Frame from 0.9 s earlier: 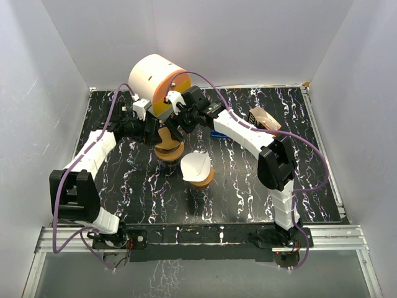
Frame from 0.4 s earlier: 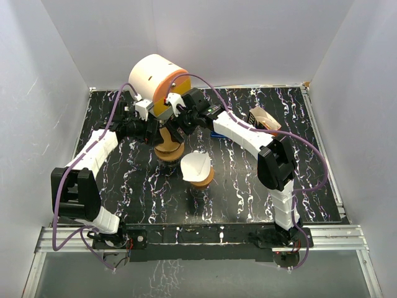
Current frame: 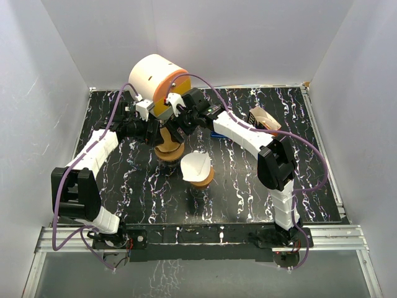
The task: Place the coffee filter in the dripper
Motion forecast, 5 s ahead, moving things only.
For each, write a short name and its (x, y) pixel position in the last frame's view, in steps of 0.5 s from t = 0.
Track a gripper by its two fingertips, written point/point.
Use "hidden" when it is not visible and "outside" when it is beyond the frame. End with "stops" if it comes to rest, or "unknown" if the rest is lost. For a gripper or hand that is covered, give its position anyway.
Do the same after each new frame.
robot's left gripper: (149, 134)/(163, 141) (151, 135)/(165, 141) (151, 135)/(165, 141) (151, 132)/(165, 140) (152, 130)/(165, 138) (142, 110)/(159, 120) (118, 88)/(141, 95) (117, 89)/(140, 94) (106, 88)/(132, 95) (103, 98)/(129, 104) (104, 102)/(130, 108)
robot's right gripper: (173, 140)/(184, 127) (172, 142)/(183, 129) (173, 141)/(183, 128) (171, 139)/(182, 126) (168, 134)/(179, 121) (177, 117)/(191, 101) (227, 96)/(248, 89) (259, 86)/(283, 81) (270, 89)/(297, 84) (273, 97)/(301, 91) (272, 104)/(299, 96)

